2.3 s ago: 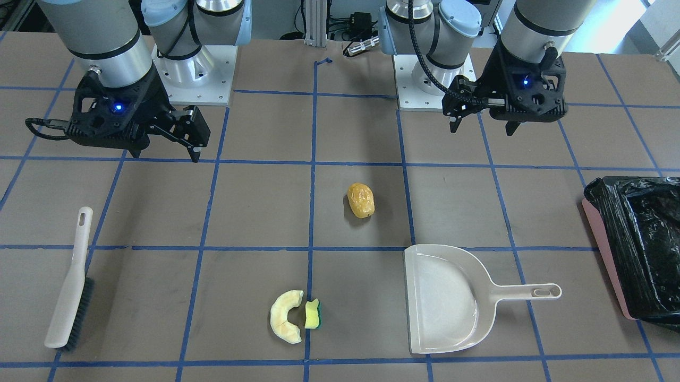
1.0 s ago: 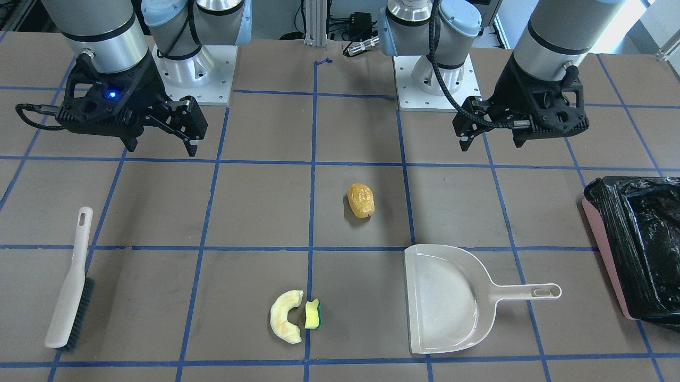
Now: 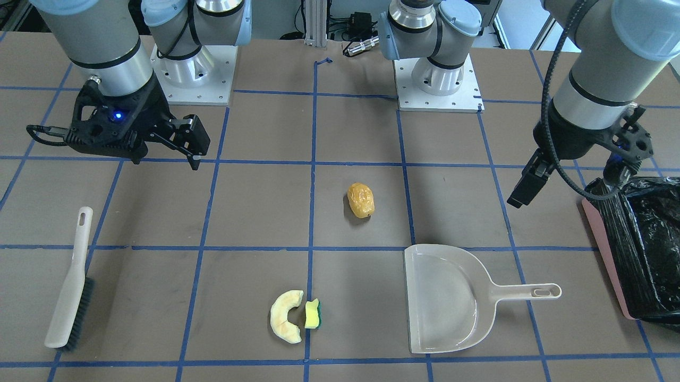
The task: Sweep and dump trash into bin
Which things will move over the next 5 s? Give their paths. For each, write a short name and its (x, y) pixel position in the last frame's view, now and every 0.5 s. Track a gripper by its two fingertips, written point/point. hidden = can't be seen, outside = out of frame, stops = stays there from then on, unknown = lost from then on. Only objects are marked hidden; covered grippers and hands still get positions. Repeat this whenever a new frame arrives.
white dustpan: (459, 297) (459, 297) (459, 297) (459, 297) (459, 297) (459, 297) (459, 297) (459, 297) (457, 301) (454, 307) (450, 313)
robot's left gripper: (532, 171)/(513, 205) (540, 205)/(543, 250) (541, 243)/(551, 283) (539, 261)/(546, 292) (530, 280)/(538, 308) (527, 288)/(534, 313) (524, 284)/(532, 310) (520, 267)/(529, 303) (519, 271)/(526, 301) (522, 282)/(526, 297) (524, 293)/(529, 309)
robot's right gripper: (196, 166)/(143, 160) (205, 185)/(155, 182) (149, 211)/(99, 209) (95, 232)/(47, 231) (92, 242)/(47, 238) (106, 227)/(64, 223) (105, 230)/(62, 225) (101, 231)/(73, 229) (96, 233)/(73, 231) (98, 233)/(77, 232) (97, 233)/(84, 233)

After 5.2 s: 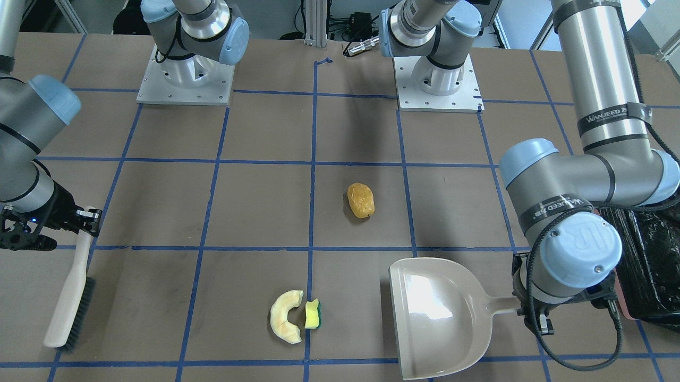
white hand brush: (70, 284) (69, 285) (121, 285) (180, 285) (210, 287) (239, 289) (267, 289) (288, 279) (301, 271) (295, 271) (288, 270)
white dustpan: (448, 316) (427, 321) (406, 322) (384, 322) (379, 316) (375, 311) (370, 307) (362, 311) (352, 312) (339, 309) (326, 306)
pale yellow curved peel: (285, 316) (285, 316) (285, 316) (285, 316) (285, 316) (286, 316) (289, 317) (306, 324) (317, 328) (314, 330) (312, 331)
yellow-green sponge piece: (312, 314) (312, 314) (312, 314) (312, 314) (310, 313) (308, 313) (310, 316) (327, 334) (337, 346) (329, 343) (321, 340)
robot's left gripper: (514, 297)/(518, 313) (483, 304)/(488, 321) (460, 306)/(465, 322) (448, 303)/(452, 319) (435, 288)/(438, 303) (429, 286)/(431, 301) (438, 289)/(441, 305) (434, 291)/(438, 306) (415, 294)/(418, 309) (401, 295)/(403, 310) (394, 301)/(393, 317)
robot's right gripper: (98, 233)/(86, 232) (96, 233)/(84, 233) (117, 231)/(104, 231) (191, 226)/(179, 226) (241, 223)/(230, 223) (272, 224)/(261, 223) (283, 229)/(272, 228) (306, 218)/(295, 217) (325, 211)/(314, 210) (329, 211)/(318, 210) (305, 210)/(294, 209)

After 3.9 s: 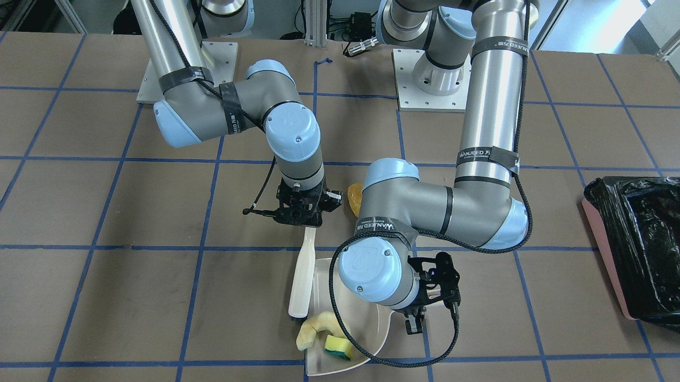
white hand brush: (303, 272) (296, 271) (290, 270) (281, 256) (269, 231) (259, 206) (258, 186) (269, 188) (279, 191) (299, 191) (329, 188)
white dustpan: (356, 313) (343, 310) (329, 307) (344, 302) (384, 294) (425, 277) (458, 244) (448, 228) (438, 212) (427, 200) (415, 193)
pale yellow curved peel: (318, 328) (315, 329) (313, 330) (332, 328) (372, 321) (414, 304) (448, 269) (439, 250) (431, 232) (420, 219) (408, 212)
yellow-green sponge piece: (339, 347) (331, 344) (324, 341) (341, 336) (383, 330) (425, 313) (458, 277) (450, 258) (441, 239) (431, 225) (418, 217)
robot's left gripper: (421, 293)/(424, 309) (406, 293)/(408, 309) (393, 299)/(393, 315) (399, 303)/(399, 319) (436, 300)/(437, 317) (505, 273)/(506, 290) (532, 236)/(534, 251) (529, 208)/(532, 222) (493, 184)/(496, 197) (472, 170)/(475, 182) (464, 169)/(467, 181)
robot's right gripper: (318, 213)/(307, 212) (332, 210)/(322, 209) (312, 212)/(301, 212) (289, 196)/(277, 195) (284, 178)/(272, 177) (279, 145)/(268, 143) (278, 128)/(266, 126) (284, 131)/(274, 129) (304, 142)/(294, 140) (316, 139)/(307, 137) (345, 141)/(336, 140)

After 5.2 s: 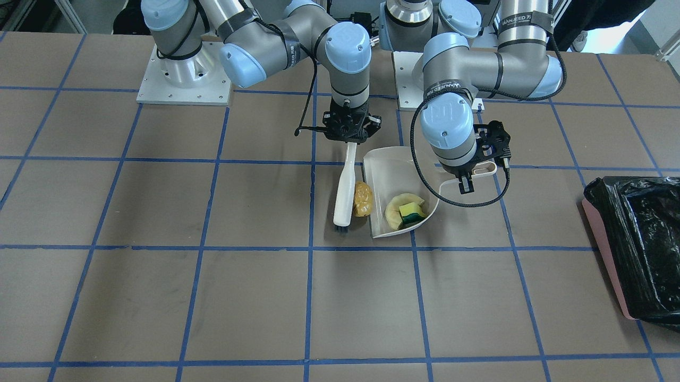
white hand brush: (344, 187) (358, 186) (362, 186) (344, 188) (327, 190) (268, 221) (208, 248) (150, 270) (92, 293) (77, 298) (79, 296)
white dustpan: (409, 190) (397, 191) (387, 191) (383, 190) (378, 190) (418, 211) (479, 215) (545, 213) (611, 211) (642, 209) (660, 209)
yellow-brown potato: (362, 198) (382, 189) (392, 182) (384, 181) (377, 180) (418, 199) (480, 201) (545, 197) (610, 193) hidden hidden
pale yellow curved peel: (402, 209) (393, 210) (384, 211) (376, 211) (368, 210) (409, 233) (472, 237) (539, 234) (606, 232) hidden hidden
yellow-green sponge piece: (411, 213) (400, 216) (391, 217) (383, 217) (376, 217) (420, 238) (486, 241) (557, 238) (628, 234) hidden hidden
robot's left gripper: (463, 169)/(466, 181) (458, 174)/(461, 186) (443, 180)/(444, 192) (436, 185)/(436, 198) (437, 191)/(437, 204) (478, 206)/(480, 220) (557, 213)/(560, 228) (628, 204)/(633, 219) outside outside outside
robot's right gripper: (357, 141)/(347, 140) (373, 136)/(364, 136) (368, 143)/(358, 142) (343, 148)/(333, 148) (323, 145)/(312, 144) (285, 168)/(273, 167) (219, 184)/(207, 183) (136, 207)/(123, 206) (104, 230)/(91, 230) (98, 241)/(86, 241) (104, 239)/(93, 238)

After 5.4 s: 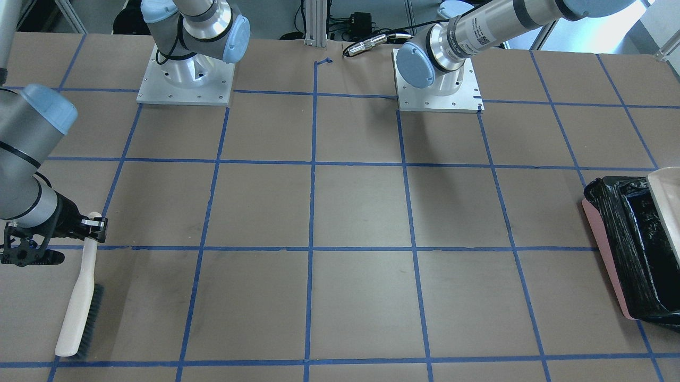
yellow-brown potato: hidden hidden (671, 201) (663, 204) (647, 209) (641, 206) stops
robot's right gripper: (104, 238)/(92, 238) (102, 237)/(90, 236) (107, 231)/(95, 231) (107, 233)/(95, 232) (106, 233)/(95, 233) (106, 233)/(94, 233) (106, 233)/(94, 233) (111, 233)/(88, 232) (116, 232)/(79, 231) (111, 230)/(67, 229) (101, 220)/(54, 219)

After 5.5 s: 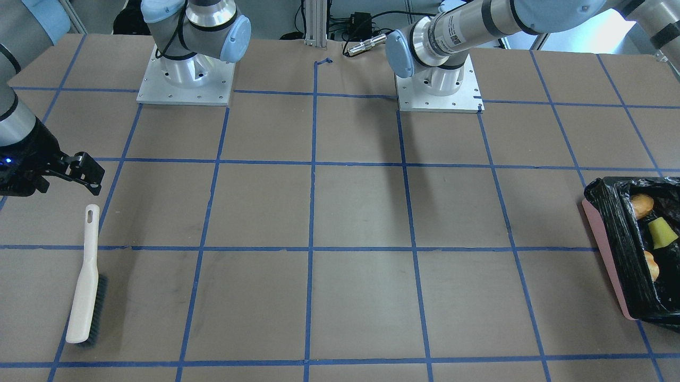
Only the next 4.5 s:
white dustpan: hidden hidden (672, 281) (629, 286) (586, 292) (550, 303) (515, 314) (487, 316) (471, 303) (462, 295)
robot's left gripper: outside outside outside outside outside (631, 289)/(635, 307) (590, 298)/(595, 315) (555, 300)/(560, 316) (534, 286)/(537, 302) (532, 286)/(535, 302)
robot's right gripper: (97, 189)/(48, 186) (115, 183)/(62, 177) (154, 182)/(100, 176) (170, 169)/(117, 166) (169, 155)/(115, 151) (169, 146)/(115, 142) (176, 145)/(126, 139) (181, 142)/(131, 136) (176, 144)/(125, 137) (173, 136)/(120, 129)

